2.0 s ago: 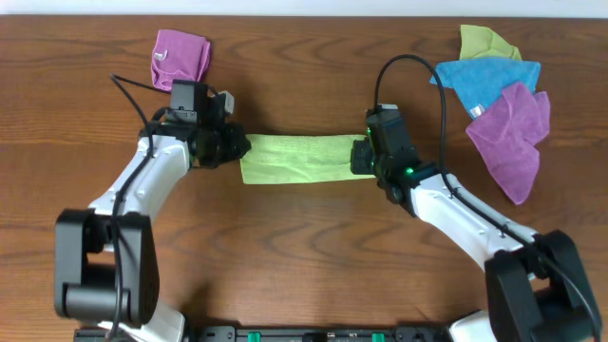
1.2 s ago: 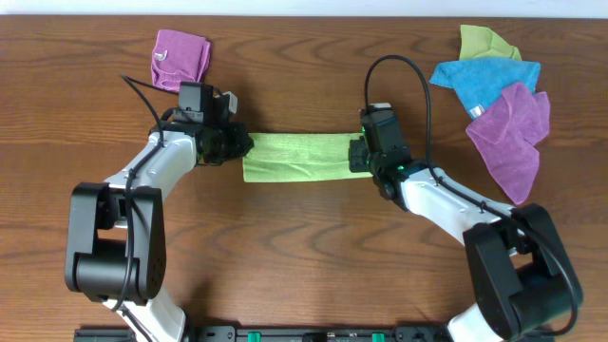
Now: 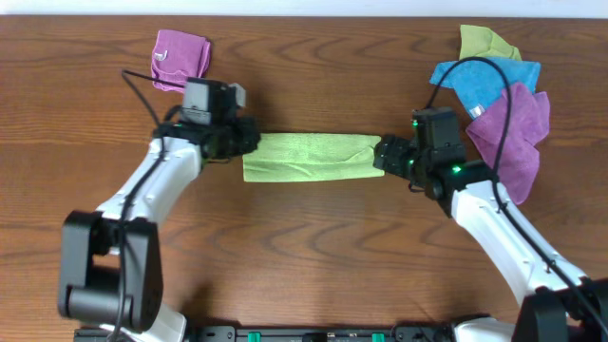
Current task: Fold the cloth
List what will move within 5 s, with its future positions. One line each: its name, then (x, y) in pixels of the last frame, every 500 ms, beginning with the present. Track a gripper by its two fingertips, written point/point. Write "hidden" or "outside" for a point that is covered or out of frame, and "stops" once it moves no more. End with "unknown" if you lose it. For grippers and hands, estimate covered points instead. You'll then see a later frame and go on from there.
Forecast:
light green cloth: (312, 157) (313, 158) (311, 158) (309, 156) (307, 151) (297, 153) (287, 155) (279, 155) (275, 157) stops
robot's left gripper: (260, 137)/(261, 137) (270, 156)/(271, 156) (270, 156)/(271, 156) (270, 156)/(271, 156) (270, 156)/(271, 156) (270, 157)/(271, 156) (271, 158)/(272, 157) (252, 138)/(252, 138) (233, 138)/(234, 137) (214, 133)/(214, 133) (209, 133)/(210, 133)
robot's right gripper: (376, 148)/(407, 160) (361, 151)/(386, 167) (358, 147)/(380, 165) (356, 148)/(356, 148) (350, 125)/(350, 125) (321, 116)/(321, 116) (303, 126)/(303, 126) (288, 131)/(288, 131) (275, 136)/(275, 136) (265, 142)/(267, 141) (227, 168)/(262, 154)

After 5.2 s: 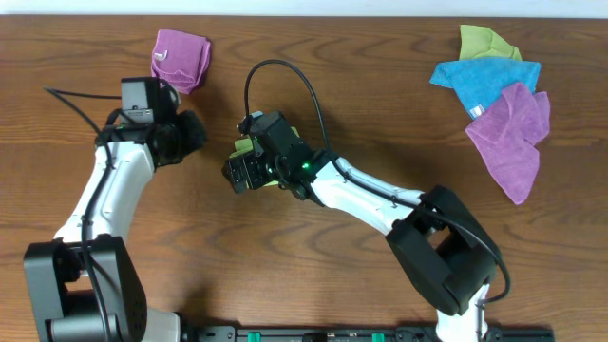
light green cloth: (273, 158) (273, 158) (273, 158) (273, 158) (273, 158) (273, 158) (273, 158) (273, 158) (278, 156) (282, 151) (249, 104)
robot's left gripper: (200, 134)/(201, 134) (187, 131)/(187, 131) (187, 131)/(187, 131) (184, 158)/(214, 137) (207, 181)/(232, 157) (235, 191)/(258, 169) (235, 190)/(257, 166) (238, 188)/(260, 164) (249, 178)/(270, 155) (275, 169)/(276, 168) (241, 96)/(242, 96)
robot's right gripper: (223, 172)/(260, 156) (225, 164)/(263, 149) (237, 145)/(277, 133) (294, 127)/(338, 119) (352, 176)/(399, 161) (391, 234)/(437, 226) stops

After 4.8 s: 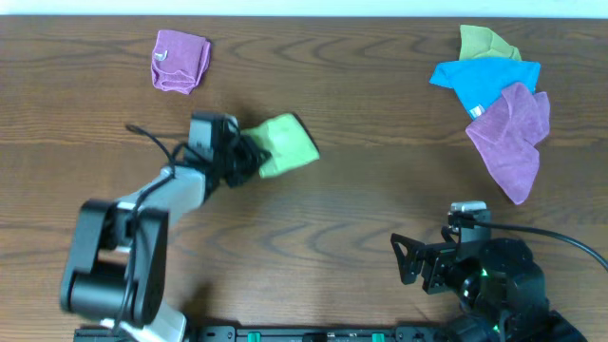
light green cloth: (279, 146) (202, 41) (175, 36) (178, 40) (180, 51) (181, 57) stops
robot's left gripper: (266, 151)/(267, 150) (202, 35)/(202, 34) (178, 24)/(178, 23) (184, 30)/(184, 29) (185, 54)/(186, 53) (171, 79)/(188, 62) (159, 93)/(189, 70) (141, 69)/(176, 45) (136, 97)/(178, 77) (124, 134)/(172, 115) (105, 193)/(160, 170)

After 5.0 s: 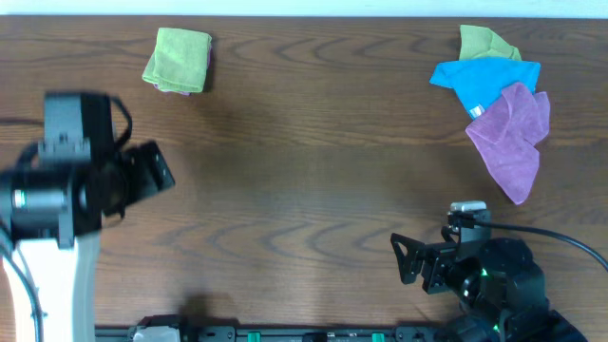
robot's left gripper: (105, 193)/(160, 170) (123, 230)/(172, 209) (133, 250)/(181, 235) (137, 254)/(184, 241) (142, 254)/(191, 251) stops
robot's right gripper: (393, 237)/(439, 230) (393, 237)/(439, 230) (393, 237)/(439, 230) (393, 237)/(439, 230) (393, 237)/(439, 230) (393, 237)/(439, 230) (393, 237)/(439, 230) (393, 237)/(440, 231) (423, 227)/(474, 227) (430, 238)/(479, 243) (430, 239)/(479, 245)

